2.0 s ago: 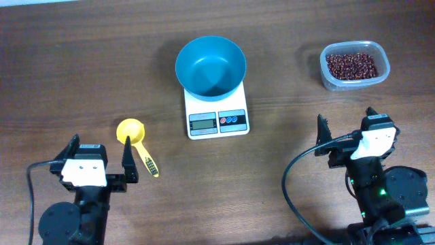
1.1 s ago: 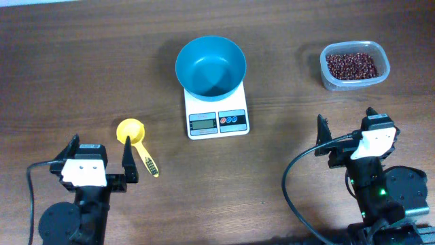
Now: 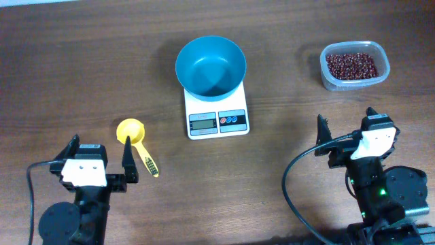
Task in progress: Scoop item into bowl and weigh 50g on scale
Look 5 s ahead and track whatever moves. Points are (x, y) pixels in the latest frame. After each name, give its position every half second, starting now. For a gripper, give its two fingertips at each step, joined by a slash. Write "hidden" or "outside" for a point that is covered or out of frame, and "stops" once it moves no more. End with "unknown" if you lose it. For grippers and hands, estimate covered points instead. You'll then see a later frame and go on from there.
left gripper: (76, 135)/(128, 136) (83, 134)/(135, 138) (90, 134)/(141, 140) (80, 119)/(131, 128) (75, 108)/(122, 121) (85, 106)/(121, 126) (95, 105)/(119, 131) (88, 108)/(109, 138) (88, 108)/(109, 138) (101, 99)/(119, 123) (109, 102)/(126, 123)

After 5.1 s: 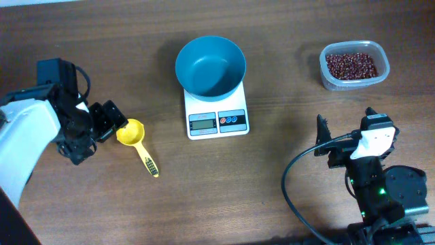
yellow measuring scoop: (136, 143) (136, 143) (136, 143) (136, 143) (136, 146) (133, 159) (139, 178) (143, 180) (146, 181) (149, 181) (152, 177)
left gripper: (110, 102)/(126, 123) (113, 113)/(129, 132) (116, 119)/(130, 136) (122, 122)/(132, 135) (123, 129)/(129, 138) (115, 147)/(119, 158) (118, 176)/(123, 189) (122, 179)/(129, 193) (125, 180)/(134, 196) (128, 181)/(138, 199) (134, 181)/(144, 196)
right gripper: (319, 114)/(369, 108) (319, 114)/(369, 108) (319, 114)/(369, 108) (319, 114)/(369, 108) (319, 114)/(369, 108) (319, 114)/(369, 108) (319, 114)/(369, 108) (316, 116)/(364, 108) (312, 117)/(359, 108) (300, 124)/(338, 113) (290, 130)/(320, 118)

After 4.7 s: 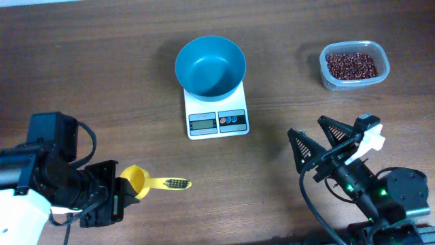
yellow measuring scoop: (149, 182) (154, 175) (157, 171) (160, 161) (172, 151) (182, 155) (187, 158) (190, 168) (219, 192) (232, 217) (234, 213)
left gripper: (128, 182)/(139, 200) (137, 180)/(147, 194) (141, 179)/(151, 191) (143, 165)/(152, 178) (153, 152)/(161, 165) (165, 157)/(171, 169) (168, 160)/(174, 172) (172, 141)/(171, 192) (180, 144)/(160, 193) (183, 149)/(156, 190) (181, 151)/(150, 186)
right gripper: (290, 130)/(320, 118) (290, 130)/(320, 118) (280, 152)/(298, 143) (268, 165)/(272, 160) (233, 160)/(238, 155) (195, 167)/(199, 161) (193, 163)/(194, 159) (198, 172)/(199, 168) (228, 196)/(229, 192) (245, 221)/(246, 216) (247, 217)/(248, 213)

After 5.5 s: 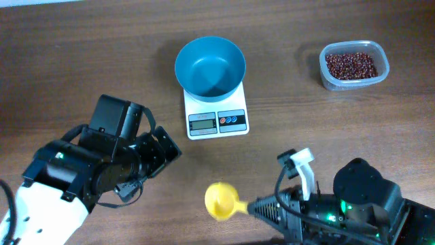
yellow measuring scoop: (235, 205) (255, 145) (276, 149) (307, 152) (313, 146) (314, 143) (315, 142) (315, 142) (318, 139) (353, 105) (363, 60)
left gripper: (179, 152)/(144, 182) (177, 136)/(146, 160) (186, 129)/(195, 156) (215, 118)/(217, 143) (227, 123)/(227, 139) (232, 124)/(232, 136) (235, 122)/(235, 133) (235, 123)/(235, 134) (224, 125)/(224, 144) (138, 125)/(202, 138) (110, 117)/(193, 141)
right gripper: (247, 210)/(249, 206) (263, 158)/(266, 153) (282, 161)/(285, 157) (315, 163)/(318, 159) (320, 159)/(324, 154) (321, 157)/(325, 152) (322, 155)/(326, 150) (322, 155)/(326, 150) (324, 152)/(329, 148) (354, 122)/(359, 119) (359, 74)/(364, 73)

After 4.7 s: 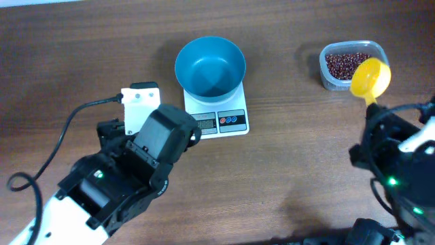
yellow measuring scoop: (370, 88) (358, 41) (341, 34) (334, 35) (329, 37) (327, 39) (321, 47) (327, 63) (340, 57) (356, 45) hidden
left gripper: (99, 127)/(197, 133) (117, 110)/(191, 147) (163, 177)/(188, 176) (158, 174)/(183, 173) (156, 174)/(181, 172) (159, 175)/(184, 174) (159, 175)/(184, 174) stops
right gripper: (368, 107)/(374, 104) (353, 52)/(358, 52) (337, 44)/(343, 42) (331, 44)/(336, 42) (327, 46)/(332, 43) (324, 48)/(329, 46) (320, 57)/(324, 53) (327, 75)/(332, 72) (339, 68)/(342, 63) (353, 54)/(354, 47) (353, 55)/(356, 48)

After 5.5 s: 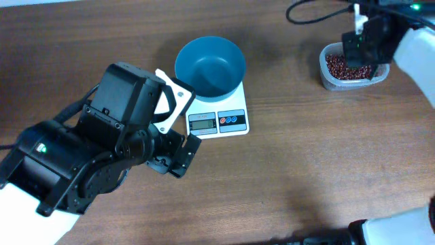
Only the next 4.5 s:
yellow measuring scoop: hidden (362, 60) (366, 60) (367, 60) (368, 63) (368, 64) (365, 66) (359, 68) (352, 69) (348, 69)
right gripper: (351, 60)/(355, 54) (353, 64)/(357, 59) (355, 65)/(359, 60) (355, 65)/(360, 60) (354, 68)/(359, 62) (354, 69)/(359, 64) (351, 71)/(356, 66) (346, 73)/(351, 68) (342, 74)/(345, 68) (345, 70)/(346, 64)

